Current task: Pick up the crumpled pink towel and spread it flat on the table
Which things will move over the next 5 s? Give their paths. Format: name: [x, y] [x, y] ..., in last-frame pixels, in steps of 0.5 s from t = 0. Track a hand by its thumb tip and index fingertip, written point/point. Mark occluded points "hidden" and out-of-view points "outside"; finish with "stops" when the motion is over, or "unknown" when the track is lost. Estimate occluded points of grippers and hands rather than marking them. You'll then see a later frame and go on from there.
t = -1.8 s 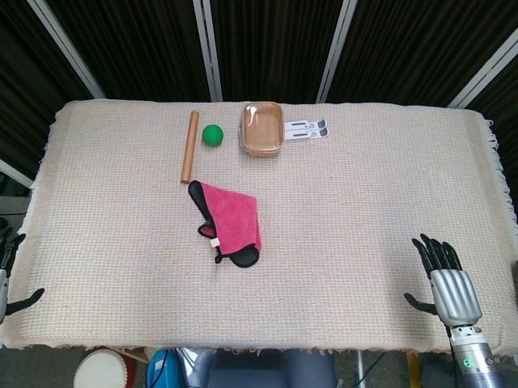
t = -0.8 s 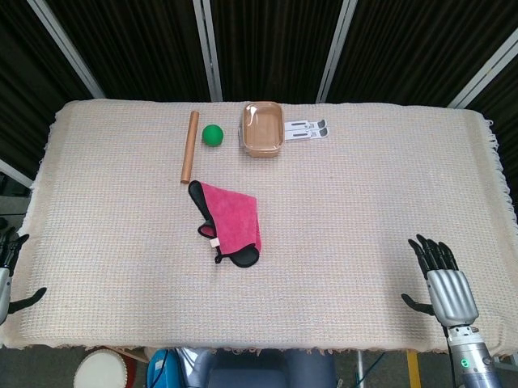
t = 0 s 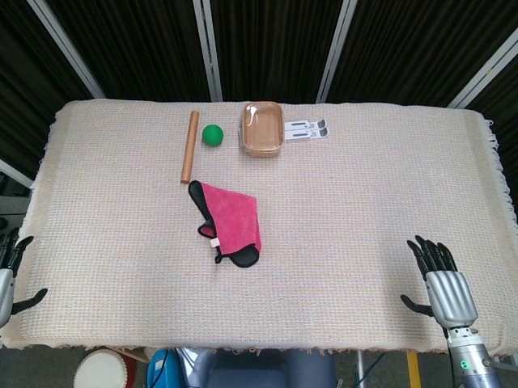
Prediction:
pink towel with black trim: [230, 222] [230, 222] [230, 222] [230, 222] [230, 222] [230, 222] [230, 222] [230, 222] [244, 216] [280, 202] [325, 186]
left robot hand: [47, 289]/[33, 237] [80, 275]/[76, 241] [144, 251]/[146, 224] [189, 252]/[195, 227] [210, 264]/[219, 240] [213, 267]/[224, 246] [214, 265]/[225, 246] [220, 252]/[228, 235] [269, 202]/[277, 185] [322, 163]/[330, 146] [360, 145]/[370, 126]
right robot hand: [401, 296]/[407, 241] [401, 295]/[407, 240] [407, 290]/[415, 236] [414, 285]/[425, 231] [416, 282]/[431, 228] [415, 283]/[430, 229] [415, 283]/[431, 229] [415, 282]/[430, 228] [403, 268]/[417, 215] [382, 255]/[395, 202] [359, 248]/[370, 195]

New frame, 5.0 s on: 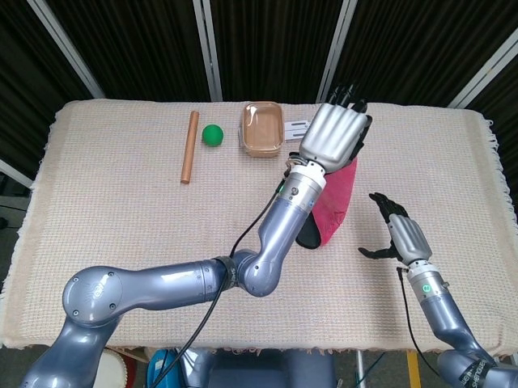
pink towel with black trim: [325, 186] [282, 163] [291, 167] [318, 178] [340, 186] [337, 187] [335, 188] [332, 190] [333, 190] [334, 193] [333, 199]
left robot hand: [360, 145]/[370, 126] [296, 104]/[305, 83] [314, 131]/[324, 108] [357, 149]/[366, 127] [391, 157]/[399, 138] [387, 155]/[395, 136] [382, 154]/[391, 133] [379, 156]/[387, 135] [379, 155]/[388, 135] [379, 154]/[387, 134] [376, 153]/[384, 133]
right robot hand: [359, 248]/[370, 195] [366, 249]/[378, 195] [373, 248]/[387, 196] [363, 246]/[379, 196] [351, 240]/[369, 194] [352, 234]/[363, 207] [355, 232]/[356, 226] [347, 235]/[350, 223] [343, 236]/[349, 216] [342, 236]/[348, 217] [342, 236]/[346, 222]

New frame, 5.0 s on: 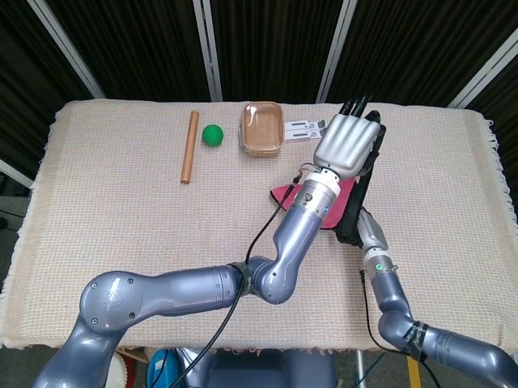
pink towel with black trim: [333, 199] [331, 194] [328, 188] [319, 180] [303, 173] [303, 162] [308, 178] [302, 207] [290, 230] [290, 237] [287, 247]
left robot hand: [376, 153]/[384, 133] [344, 143]/[349, 128] [308, 134]/[311, 125] [277, 134]/[278, 126] [241, 134]/[241, 127] [228, 138]/[228, 131] [230, 170]/[229, 164] [221, 216]/[220, 210] [206, 253]/[206, 247] [208, 265]/[208, 259] [201, 276]/[201, 270]
right robot hand: [342, 236]/[346, 222] [352, 232]/[357, 214] [363, 225]/[367, 202] [362, 203]/[364, 179] [351, 179]/[352, 152] [350, 159]/[351, 130] [358, 184]/[359, 159] [356, 225]/[357, 206] [349, 255]/[349, 240] [349, 265]/[348, 251] [345, 277]/[344, 263]

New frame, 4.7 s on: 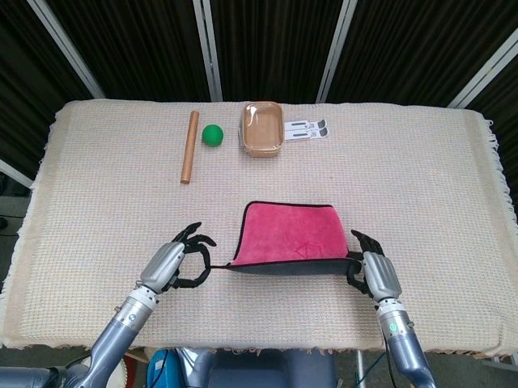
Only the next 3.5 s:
pink towel with black trim: [290, 240] [286, 251] [285, 255] [287, 258] [287, 260] [286, 264] [286, 270] [288, 274]
left robot hand: [209, 270]/[209, 264] [196, 280]/[196, 274] [202, 291]/[202, 285] [208, 295]/[208, 289] [210, 297]/[210, 291] [211, 306]/[210, 296] [207, 309]/[211, 283] [191, 297]/[196, 265]
right robot hand: [349, 268]/[348, 255] [343, 282]/[342, 268] [340, 288]/[338, 276] [339, 293]/[338, 280] [340, 296]/[338, 285] [337, 303]/[331, 288] [341, 315]/[339, 270] [364, 300]/[369, 255]

